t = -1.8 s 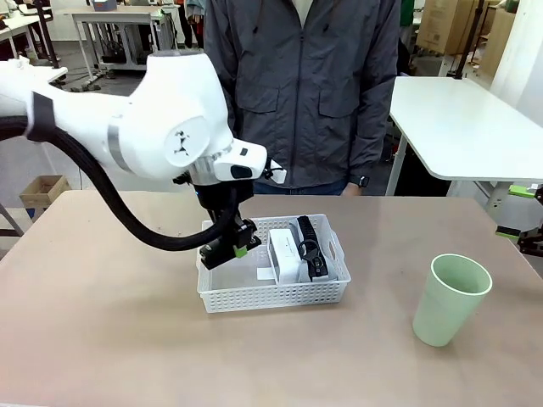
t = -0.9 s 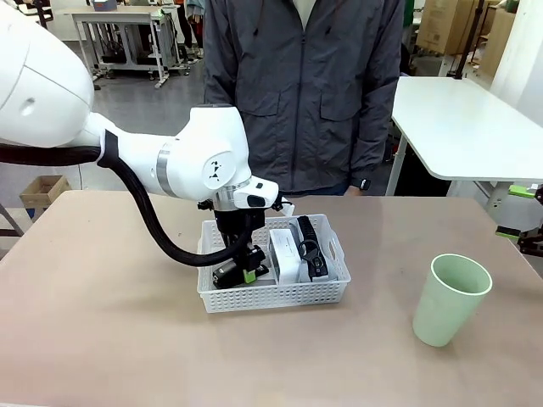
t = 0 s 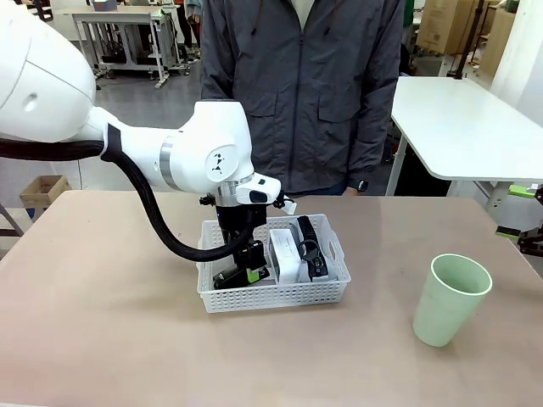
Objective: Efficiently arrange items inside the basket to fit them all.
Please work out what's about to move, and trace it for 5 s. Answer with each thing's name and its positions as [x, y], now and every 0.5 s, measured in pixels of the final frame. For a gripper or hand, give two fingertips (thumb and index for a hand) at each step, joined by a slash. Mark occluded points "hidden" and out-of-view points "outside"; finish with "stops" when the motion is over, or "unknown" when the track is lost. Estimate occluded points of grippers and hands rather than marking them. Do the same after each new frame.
black stapler: [241, 272] [241, 272] [241, 272] [242, 272] [257, 268] [266, 265] stops
hand on the left: outside outside [234, 175]/[229, 181] [236, 220]/[234, 239] [246, 248]/[250, 268] [244, 236]/[247, 251] [230, 218]/[230, 232] [216, 201]/[212, 213] [213, 198]/[208, 210] stops
hand on the right: [341, 202]/[344, 214] [339, 200]/[342, 212] [317, 176]/[315, 184] [271, 207]/[273, 219] [253, 232]/[258, 253] [270, 223]/[276, 245] [292, 211]/[297, 228] [315, 199]/[319, 212] [321, 195]/[325, 207] [325, 197]/[329, 208] [327, 197]/[330, 209]
robot's left gripper: [255, 283]/[243, 269] [256, 269]/[238, 250] [207, 200]/[190, 191] [59, 187]/[62, 194] [12, 199]/[24, 214] outside/[9, 210] stops
robot's right gripper: [498, 228]/[509, 189] [498, 228]/[509, 189] [498, 228]/[509, 189] [498, 228]/[509, 190] [498, 228]/[509, 190] [498, 228]/[509, 190] [498, 228]/[509, 190] [498, 228]/[509, 190] [498, 228]/[509, 190] [497, 240]/[509, 201] [529, 314]/[538, 283]

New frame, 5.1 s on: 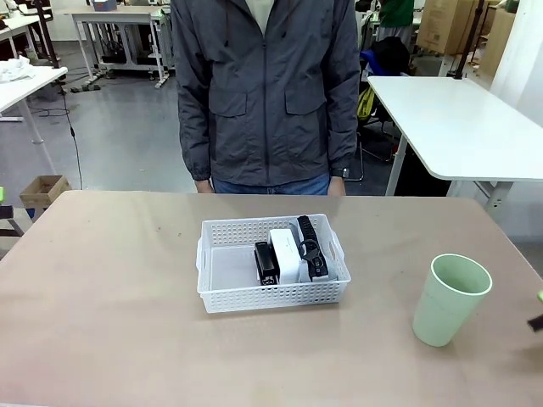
hand on the left: [215, 197]/[210, 209] [227, 197]/[223, 209] [237, 195]/[232, 207] [235, 192]/[231, 204] [239, 192]/[235, 204] [244, 192]/[238, 204] stops
hand on the right: [327, 197]/[331, 209] [336, 196]/[339, 208] [341, 196]/[344, 208] [336, 197]/[339, 209] [339, 197]/[343, 209] [343, 197]/[346, 209] [348, 197]/[351, 209] stops
robot's right gripper: [538, 330]/outside [541, 339]/outside [506, 296]/[528, 307] [492, 296]/[523, 326] [489, 297]/[519, 326] [489, 299]/[524, 339] [484, 280]/[516, 322] [466, 282]/[493, 322] [441, 293]/[468, 331] [429, 302]/[458, 340] [416, 303]/[446, 341]

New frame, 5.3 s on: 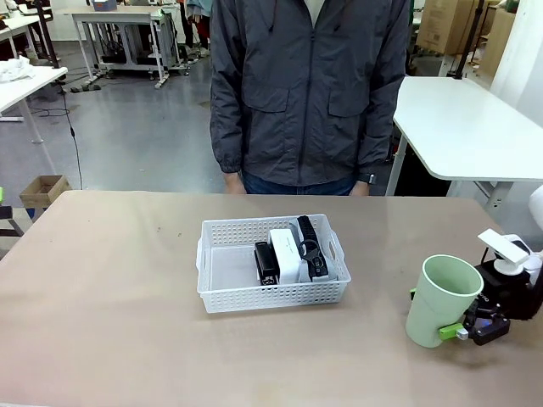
light green plastic cup: [442, 300] [441, 298] [441, 297] [444, 296] [455, 289] [485, 268] [526, 242] [522, 249] [465, 239] [387, 229] [321, 223]
robot's right gripper: [415, 299]/[444, 336] [420, 294]/[447, 329] [421, 288]/[448, 322] [428, 285]/[446, 308] [436, 281]/[459, 309] [474, 272]/[484, 286] [512, 239]/[524, 257] [507, 229]/[533, 266] [451, 226]/[469, 254] [381, 205]/[378, 224] [306, 216]/[296, 237]

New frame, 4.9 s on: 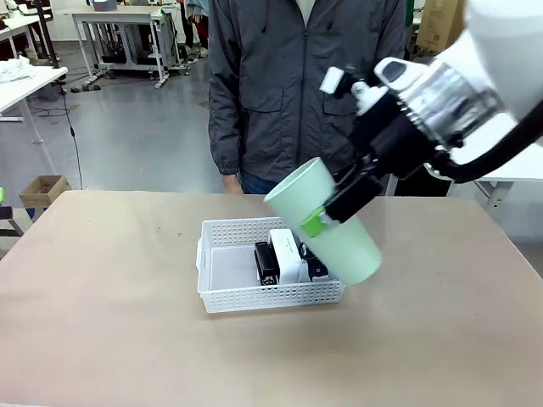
light green plastic cup: [323, 221] [313, 230] [286, 230] [244, 227] [230, 235] [229, 248] [232, 260] [234, 264] [234, 264] [229, 264] [227, 265]
robot's right gripper: [318, 212]/[309, 232] [300, 225]/[291, 248] [285, 221]/[266, 240] [244, 219]/[210, 223] [240, 224]/[203, 222] [242, 240]/[205, 238] [248, 255]/[211, 256] [249, 258]/[212, 259] [249, 259]/[212, 260] [249, 260]/[208, 261] [249, 251]/[208, 251]

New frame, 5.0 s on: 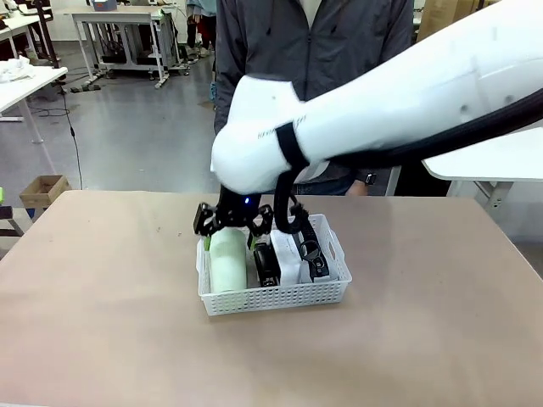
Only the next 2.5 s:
hand on the right: [345, 198]/[349, 209] [348, 199]/[352, 211] [355, 199]/[358, 211] stops
robot's right gripper: [249, 251]/[208, 251] [288, 205]/[249, 190] [377, 203]/[369, 169] [416, 240]/[432, 209] stops

